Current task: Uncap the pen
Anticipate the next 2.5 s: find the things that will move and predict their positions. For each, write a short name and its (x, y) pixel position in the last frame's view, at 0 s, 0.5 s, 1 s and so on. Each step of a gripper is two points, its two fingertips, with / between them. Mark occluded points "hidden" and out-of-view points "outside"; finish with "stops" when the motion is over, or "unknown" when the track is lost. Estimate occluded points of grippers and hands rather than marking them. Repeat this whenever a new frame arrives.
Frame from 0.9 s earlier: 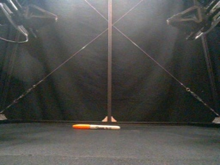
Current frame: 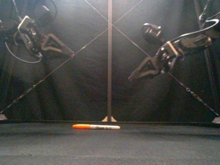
white marker pen with orange cap: (96, 127) (96, 127) (97, 125) (100, 118) (102, 110) (104, 103)
left gripper: (74, 53)/(72, 57) (74, 62)/(74, 68) (75, 71)/(76, 79) (80, 83)/(81, 89) (86, 95)/(85, 98) (90, 104)/(89, 106)
right gripper: (129, 79)/(131, 80) (117, 107)/(119, 106) (109, 127)/(110, 125) (112, 119)/(113, 118) (115, 111)/(116, 111) (118, 105)/(119, 105)

